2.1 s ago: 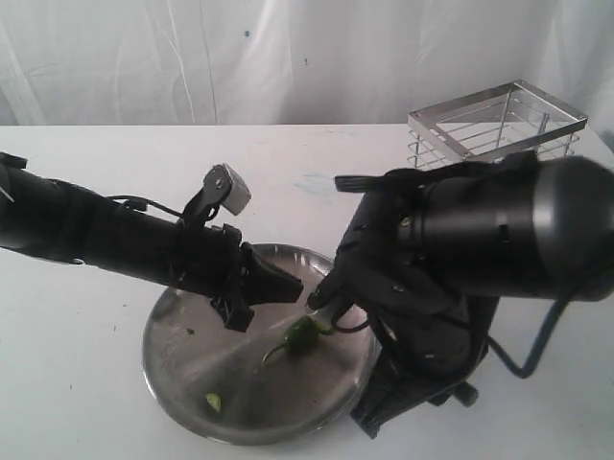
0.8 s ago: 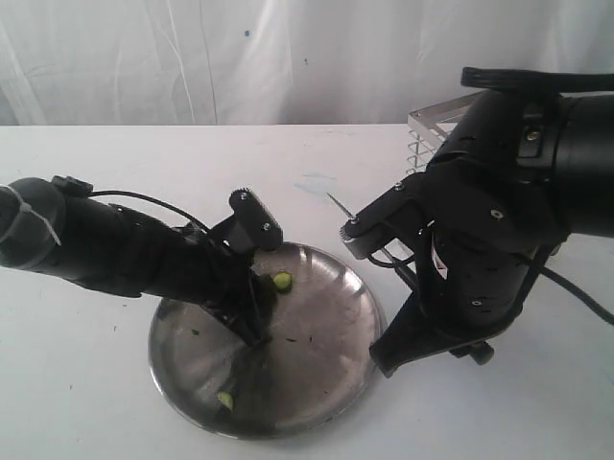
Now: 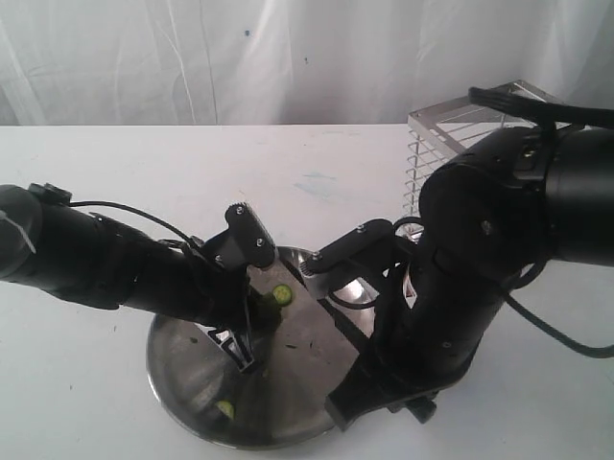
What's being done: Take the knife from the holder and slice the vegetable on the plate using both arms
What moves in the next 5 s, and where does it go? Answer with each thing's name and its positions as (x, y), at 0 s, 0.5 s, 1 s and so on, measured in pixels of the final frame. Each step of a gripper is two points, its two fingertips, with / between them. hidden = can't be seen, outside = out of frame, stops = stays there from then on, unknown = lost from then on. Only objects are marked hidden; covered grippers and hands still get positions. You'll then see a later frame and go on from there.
black knife: (343, 323) (342, 323) (329, 333) (317, 340) (313, 340) (307, 343) (307, 345) (310, 352) (321, 350) (329, 340) (330, 317)
green cucumber with stem: (265, 310) (262, 309) (258, 308) (254, 307) (254, 307) (254, 307) (254, 309) (254, 310) (251, 312) (247, 311) (246, 308)
round cucumber slice: (281, 294) (281, 294) (281, 297) (280, 299) (280, 300) (279, 300) hidden hidden hidden (303, 298) (304, 297)
left gripper: (263, 333)/(271, 303) (257, 331)/(263, 299) (255, 288)/(261, 267) (257, 261)/(263, 249) (271, 292)/(277, 278) (268, 289)/(273, 274) (272, 322)/(285, 301) (271, 324)/(284, 302) (266, 323)/(283, 298) (257, 284)/(270, 267) (249, 295)/(252, 268)
right gripper: (386, 379)/(399, 370) (386, 379)/(399, 370) (370, 392)/(387, 384) (355, 402)/(375, 394) (347, 403)/(367, 394) (341, 407)/(361, 399) (342, 410)/(363, 402) (347, 417)/(367, 408) (358, 415)/(378, 405) (366, 404)/(385, 394) (367, 385)/(387, 375)

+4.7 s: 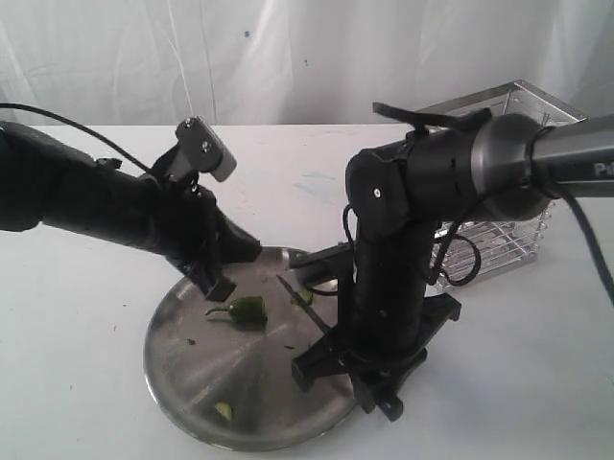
black knife: (331, 335) (329, 305) (327, 297) (325, 294) (319, 300) (283, 354) hidden hidden hidden hidden hidden
green cucumber with stem: (246, 310) (246, 307) (244, 314) (242, 324) (241, 329) (239, 333) (239, 333) (239, 335) (239, 335) (236, 338) (233, 342)
left gripper: (252, 259)/(261, 247) (248, 319)/(246, 282) (246, 334)/(241, 295) (246, 337)/(238, 303) (241, 332)/(235, 301) (208, 285)/(217, 267) (226, 284)/(235, 267) (235, 294)/(246, 277) (241, 308)/(251, 290) (242, 317)/(253, 298) (242, 325)/(254, 306)
right gripper: (366, 399)/(387, 389) (367, 376)/(387, 366) (365, 369)/(385, 359) (362, 367)/(382, 357) (353, 371)/(374, 362) (295, 412)/(320, 405) (275, 438)/(300, 434) (276, 447)/(301, 443) (276, 448)/(301, 445) (275, 451)/(300, 447) (272, 454)/(297, 450)

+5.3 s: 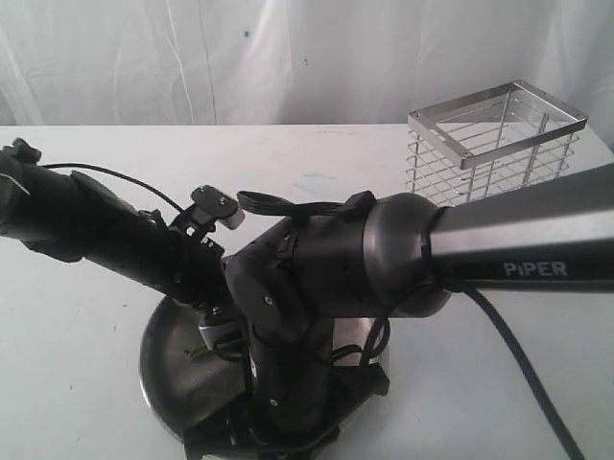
green cucumber with stem: (231, 343) (233, 338) (233, 341) (232, 343) (232, 343) (232, 343) (232, 344) (262, 351) stops
left gripper: (239, 324)/(251, 305) (237, 311)/(249, 292) (236, 304)/(248, 286) (234, 309)/(246, 291) (235, 323)/(249, 303) (244, 324)/(258, 305) (244, 322)/(258, 303) (250, 311)/(261, 297) (260, 315)/(271, 300) (264, 315)/(275, 300) (225, 302)/(229, 279)
right gripper: (272, 454)/(297, 450) (271, 456)/(296, 452) (272, 454)/(297, 451) (273, 454)/(298, 450) (274, 454)/(299, 450) (274, 454)/(299, 450) (291, 446)/(316, 440) (317, 452)/(341, 447) (317, 452)/(341, 447) (317, 452)/(341, 447) (337, 417)/(358, 409)

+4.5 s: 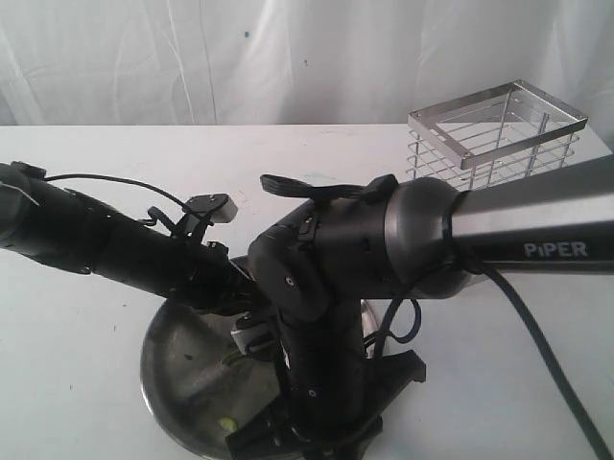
black knife: hidden hidden hidden (322, 282) (369, 255) (315, 320) (291, 339) (282, 347) stops
green cucumber with stem: (262, 351) (263, 354) (264, 357) (265, 360) (265, 360) (265, 360) (265, 366) stops
left gripper: (264, 315)/(275, 300) (225, 302)/(229, 279) (186, 289)/(183, 258) (147, 276)/(136, 238) (55, 290)/(43, 267) (55, 290)/(43, 267) (62, 293)/(64, 272) (60, 303)/(78, 274) (57, 309)/(81, 274) stops
right gripper: (317, 452)/(341, 447) (337, 417)/(358, 409) (358, 381)/(375, 371) (378, 345)/(392, 333) (419, 319)/(433, 308) (347, 374)/(363, 364) (340, 322)/(367, 307) (431, 260)/(451, 227) outside outside outside

